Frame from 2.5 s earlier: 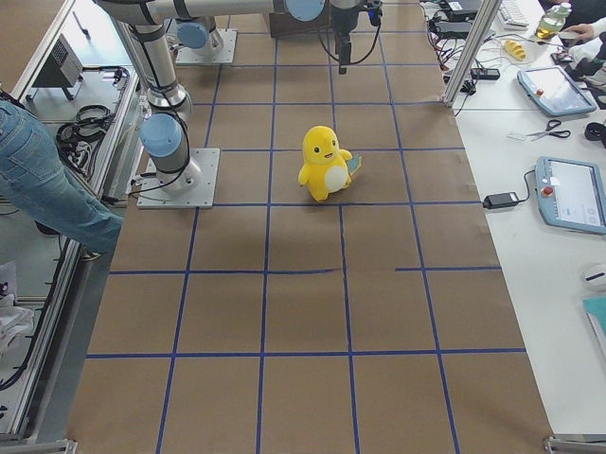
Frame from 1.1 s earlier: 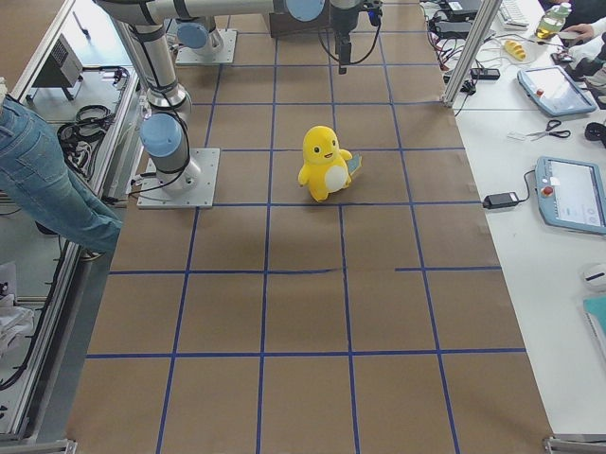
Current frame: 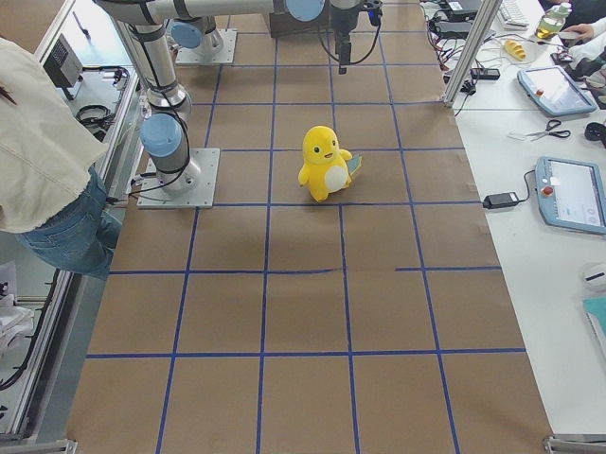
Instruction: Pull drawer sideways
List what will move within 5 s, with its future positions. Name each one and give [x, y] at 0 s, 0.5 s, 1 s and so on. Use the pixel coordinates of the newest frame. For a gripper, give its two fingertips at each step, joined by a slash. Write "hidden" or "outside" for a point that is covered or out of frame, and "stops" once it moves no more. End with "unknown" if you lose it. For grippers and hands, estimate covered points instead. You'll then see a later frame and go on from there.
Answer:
robot's left gripper: outside/[302, 11] outside/[301, 14] outside/[305, 13] outside/[306, 11] outside/[307, 8] outside/[308, 2] outside/[308, 2] outside/[309, 2] stops

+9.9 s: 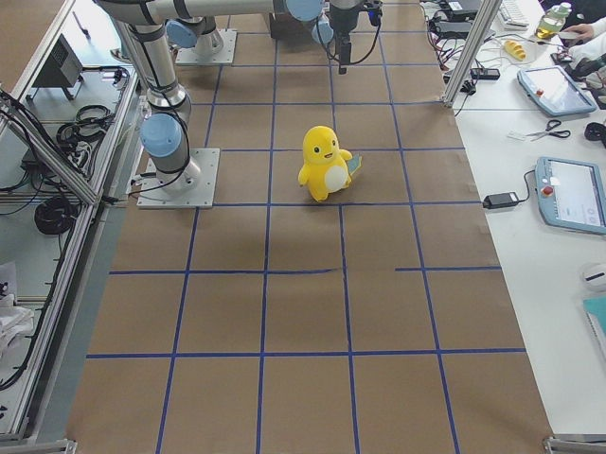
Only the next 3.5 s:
robot's left gripper: [315, 6]/[312, 12] [315, 8]/[313, 13] [316, 8]/[313, 14] [318, 2]/[311, 23] [316, 0]/[309, 22] outside/[302, 14] outside/[304, 2] outside

